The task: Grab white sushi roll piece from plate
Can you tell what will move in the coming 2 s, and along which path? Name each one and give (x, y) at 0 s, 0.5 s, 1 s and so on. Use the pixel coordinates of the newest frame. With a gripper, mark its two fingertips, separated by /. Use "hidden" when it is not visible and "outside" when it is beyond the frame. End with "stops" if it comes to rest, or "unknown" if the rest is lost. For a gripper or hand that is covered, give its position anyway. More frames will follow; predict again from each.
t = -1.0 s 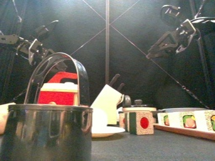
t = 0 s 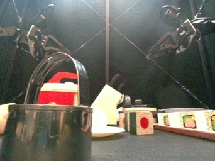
left gripper: (70, 52)/(70, 55) (70, 37)/(72, 44) (68, 30)/(72, 40) (61, 30)/(67, 41) (60, 32)/(66, 43)
right gripper: (147, 57)/(148, 58) (146, 55)/(148, 61) (147, 64)/(152, 74) (158, 82)/(170, 90) (158, 105)/(177, 110)

